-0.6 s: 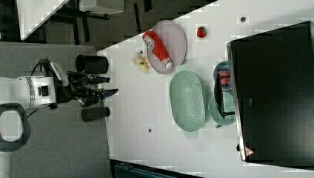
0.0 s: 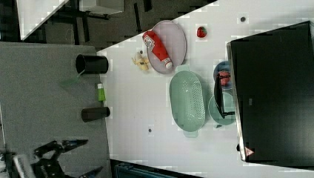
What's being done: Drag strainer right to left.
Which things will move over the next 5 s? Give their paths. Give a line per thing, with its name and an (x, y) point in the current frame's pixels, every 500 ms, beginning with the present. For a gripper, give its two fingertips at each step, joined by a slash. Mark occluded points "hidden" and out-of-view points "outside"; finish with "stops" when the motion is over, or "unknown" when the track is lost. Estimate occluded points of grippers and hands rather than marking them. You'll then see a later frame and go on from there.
green oval strainer: (187, 101) (187, 101) (187, 101) (186, 100) (184, 99) (181, 98) (177, 100) (169, 102) (158, 105) (151, 104) (143, 104)
robot gripper: (88, 141)/(103, 168) (129, 125)/(139, 149) (170, 108)/(175, 130) (179, 102)/(184, 122) (179, 98)/(184, 118) (179, 95)/(184, 113) (174, 96)/(177, 114) (166, 98)/(169, 116) (156, 102)/(159, 119) (148, 101)/(151, 118) (141, 100)/(142, 117)

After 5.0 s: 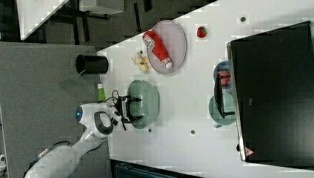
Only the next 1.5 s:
green oval strainer: (143, 104) (139, 106) (136, 107) (132, 109)
robot gripper: (142, 100)/(143, 117) (136, 105)/(137, 121) (131, 109)/(131, 126) (125, 114)/(124, 131)

